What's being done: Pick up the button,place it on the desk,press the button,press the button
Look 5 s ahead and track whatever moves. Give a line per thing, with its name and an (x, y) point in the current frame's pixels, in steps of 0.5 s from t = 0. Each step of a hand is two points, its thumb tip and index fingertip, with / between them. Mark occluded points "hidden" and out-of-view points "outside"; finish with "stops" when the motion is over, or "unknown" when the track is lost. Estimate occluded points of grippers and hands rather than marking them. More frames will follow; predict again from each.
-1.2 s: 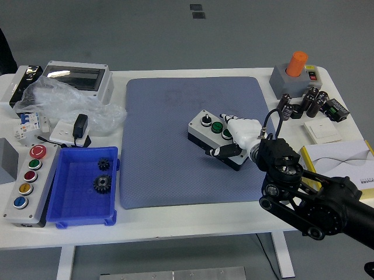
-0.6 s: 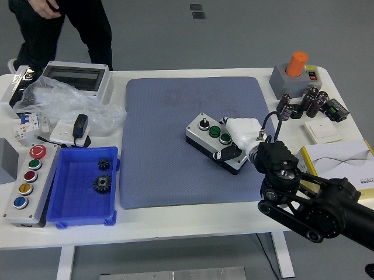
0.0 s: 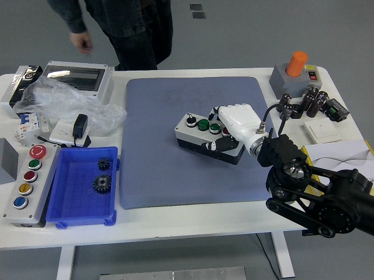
grey four-button control box: (210, 139) (201, 136) (193, 140) (192, 143) (199, 141) (201, 144) (202, 144) (204, 139) (209, 139) stops
white five-fingered robot hand: (202, 146)/(210, 119) (196, 143)/(204, 119) (191, 150)/(196, 124) (192, 154)/(193, 129) (198, 152)/(198, 127) (200, 155)/(200, 131) (202, 155)/(202, 131) (202, 146)/(198, 122) (207, 134)/(195, 106) (218, 125)/(211, 94) (229, 131)/(226, 106)
human hand on the left: (91, 48)/(88, 52) (163, 39)/(157, 44) (189, 36)/(183, 42) (183, 27)/(176, 30) (130, 12)/(123, 12) (206, 18)/(201, 23) (169, 20)/(162, 24) (168, 49)/(164, 54) (175, 52)/(171, 56) (173, 49)/(170, 53) (172, 49)/(169, 53)
human hand on the right: outside (283, 37)/(293, 39) (290, 35)/(296, 38) (314, 33)/(318, 34) (344, 32)/(352, 29) (280, 22)/(283, 24) (269, 48)/(274, 54) (269, 51)/(272, 55) (270, 48)/(272, 51) (268, 49)/(271, 54) (267, 50)/(270, 54)

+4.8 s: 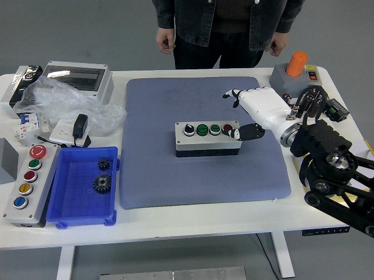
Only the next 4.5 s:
white five-fingered robot hand: (223, 132)/(223, 97) (240, 131)/(230, 121) (238, 136)/(229, 126) (237, 141)/(230, 128) (237, 115)/(228, 103) (227, 114)/(225, 89) (218, 126)/(227, 81) (220, 122)/(233, 76) (233, 106)/(250, 59) (243, 94)/(264, 45)
human hand on the left: (172, 49)/(169, 53) (172, 48)/(169, 53) (164, 42)/(161, 46) (168, 24)/(166, 29) outside outside outside outside outside outside
human hand on the right: (267, 50)/(271, 54) (266, 50)/(269, 54) (259, 52)/(263, 57) (245, 60)/(249, 66) (137, 39)/(141, 42) (58, 31)/(63, 34) outside outside outside outside

